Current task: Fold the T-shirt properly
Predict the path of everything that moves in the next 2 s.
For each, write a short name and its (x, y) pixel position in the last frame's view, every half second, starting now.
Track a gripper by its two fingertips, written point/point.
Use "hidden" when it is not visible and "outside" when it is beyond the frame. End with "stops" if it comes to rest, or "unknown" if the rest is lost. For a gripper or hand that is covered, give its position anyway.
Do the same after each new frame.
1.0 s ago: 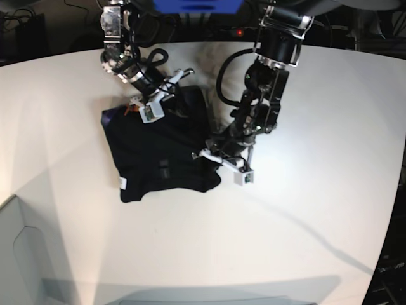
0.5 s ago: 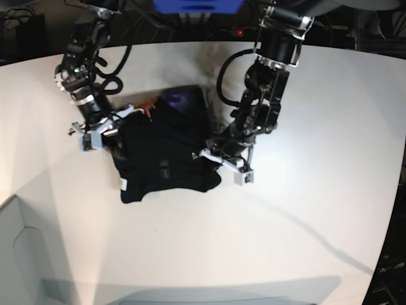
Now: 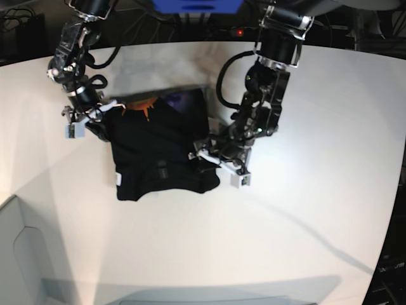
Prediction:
robot's left gripper: (214, 167)/(199, 170) (265, 166)/(231, 168) (367, 91)/(337, 104) (331, 3)/(331, 3) (271, 9)/(271, 9)
robot's right gripper: (110, 140)/(109, 140) (72, 145)/(71, 145) (64, 60)/(63, 60) (95, 9)/(94, 9) (133, 7)/(132, 7)

